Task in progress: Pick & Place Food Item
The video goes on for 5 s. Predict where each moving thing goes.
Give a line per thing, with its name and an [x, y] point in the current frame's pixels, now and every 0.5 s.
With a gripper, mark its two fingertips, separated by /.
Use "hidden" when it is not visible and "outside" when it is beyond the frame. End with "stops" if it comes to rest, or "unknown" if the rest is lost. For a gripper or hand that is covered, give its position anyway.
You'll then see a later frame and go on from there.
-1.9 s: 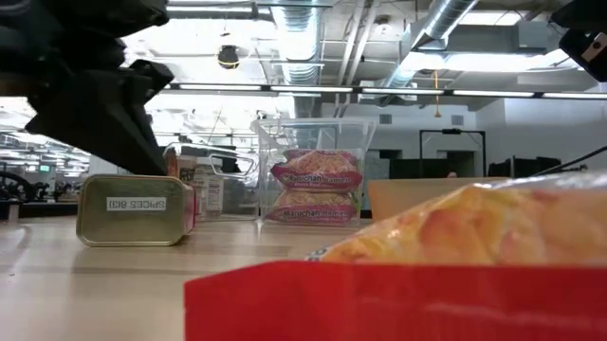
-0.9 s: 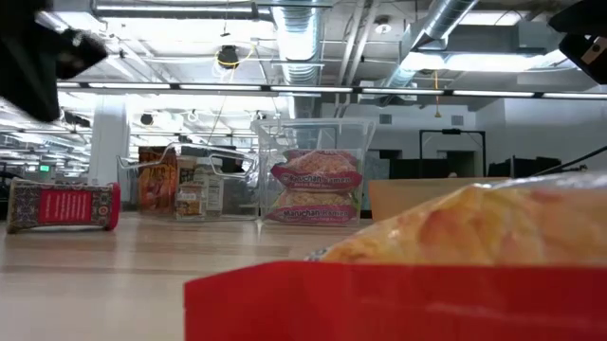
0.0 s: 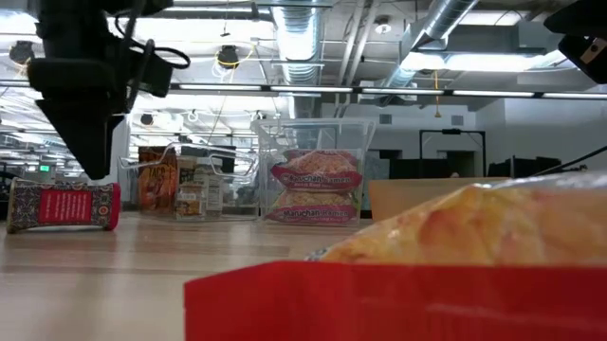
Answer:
smoked paprika tin: [64, 206] [64, 206] [64, 206] [62, 206] [127, 157] [170, 66] [178, 9] hidden hidden hidden hidden
robot's left gripper: [105, 174]/[97, 178] [97, 178]/[80, 178] [91, 183]/[79, 183] [68, 230]/[59, 237] [113, 215]/[109, 214] [205, 85]/[167, 17] [237, 47]/outside outside outside outside [244, 15]/outside
robot's right gripper: outside/[555, 29] outside/[555, 29] outside/[556, 29] outside/[556, 30] outside/[551, 34] outside outside outside outside outside outside

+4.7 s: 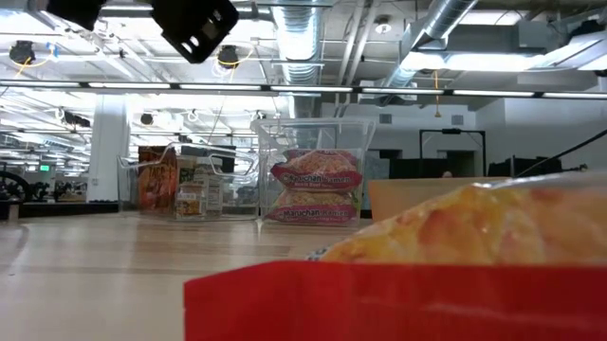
smoked paprika tin: hidden hidden [306, 4] [302, 15] [297, 28] [292, 42] [282, 52] [273, 60] [274, 60] [282, 67] [266, 80]
robot's left gripper: outside [250, 37]/outside [278, 42]/outside [294, 31]/outside [291, 33]/outside [290, 22]/outside [280, 56]/[264, 16] [277, 57]/[270, 24] [278, 50]/[273, 28] [269, 71]/[267, 55] [261, 87]/[259, 74]
robot's right gripper: outside outside outside outside outside [302, 10]/[310, 28] [285, 41]/[294, 55] [281, 40]/[291, 54] [278, 38]/[290, 54] [303, 41]/[315, 52] [298, 27]/[312, 43]

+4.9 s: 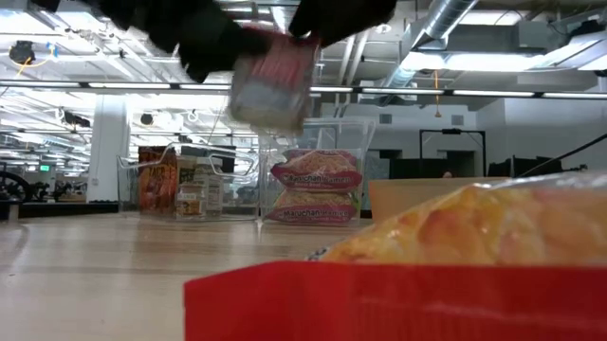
smoked paprika tin: [273, 80] [236, 82] [204, 91] [197, 125] [206, 148] [223, 161] [223, 171] [216, 196] [215, 201] stops
low clear bin with handles: [189, 183] [189, 183] [189, 183] [189, 183] [189, 183] [189, 183] [194, 183] [212, 183] stops
tall clear bin of ramen: [313, 171] [313, 171] [313, 171] [313, 171] [313, 171] [313, 171] [317, 171] [328, 170] stops
orange plastic tub: [441, 205] [441, 205] [441, 205] [441, 205] [441, 205] [441, 205] [444, 205] [454, 206] [458, 206] stops
robot's left gripper: [269, 70]/[267, 53] [254, 91]/[256, 83] [189, 75]/[201, 70] [186, 110]/[200, 108] [197, 130]/[211, 129] [211, 151]/[225, 150] [213, 152]/[227, 151] [202, 149]/[231, 146] [216, 115]/[239, 110] [205, 107]/[211, 107] [196, 124]/[196, 124]
robot's right gripper: [297, 37]/[310, 50] [329, 23]/[341, 46] [431, 0]/[430, 25] outside/[432, 16] outside/[429, 18] stops

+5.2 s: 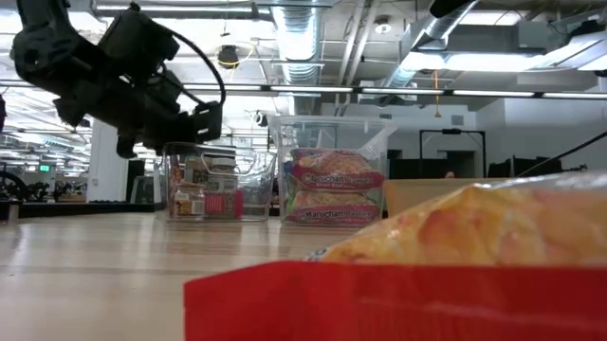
robot's left gripper: [205, 148]/[205, 148] [181, 161]/[181, 161] [172, 171]/[172, 171] [173, 167]/[173, 167] [214, 115]/[214, 115] [277, 96]/[277, 96] [294, 125]/[294, 125] [278, 129]/[278, 129] [285, 99]/[285, 99] [262, 24]/[262, 24] outside
robot's right gripper: outside/[432, 20] [426, 3]/[429, 25] [426, 2]/[429, 24] [426, 1]/[429, 24] [427, 2]/[429, 24] [420, 11]/[425, 31] [428, 12]/[429, 32] [431, 12]/[431, 32] [438, 15]/[435, 33] [538, 11]/[502, 34] outside

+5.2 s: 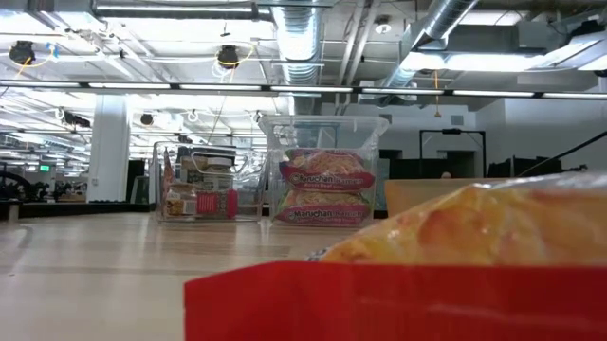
red and orange noodle packet: [446, 275] [446, 275] [446, 275] [474, 263] [472, 248] [451, 159] [398, 9] [368, 46] [337, 83] [322, 117] [330, 140]
robot's left gripper: outside outside outside outside outside outside outside outside [173, 0]/outside stops
robot's right gripper: outside outside outside/[538, 96] outside/[605, 276] outside [526, 138]/[524, 138] [379, 1]/[379, 1] [358, 20]/[358, 20] [330, 58]/[330, 58] [323, 122]/[323, 122] [333, 131]/[333, 131]

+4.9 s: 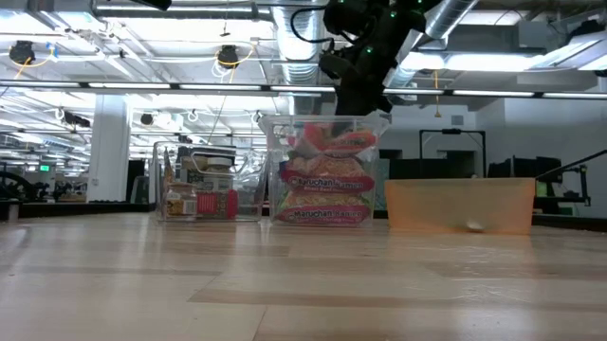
robot's left gripper: [170, 3]/[170, 3] [171, 3]/[171, 3] [170, 4]/[170, 4] [159, 39]/[159, 39] outside [188, 27]/[188, 27] [165, 60]/[165, 60] [147, 71]/[147, 70] [155, 83]/[155, 82] [157, 101]/[157, 100] [157, 114]/[156, 114]
robot's right gripper: [337, 134]/[337, 134] [333, 130]/[334, 131] [332, 117]/[338, 121] outside/[371, 15] outside outside outside outside/[453, 23] [446, 23]/[438, 46] [376, 65]/[368, 83] [463, 4]/[442, 25]

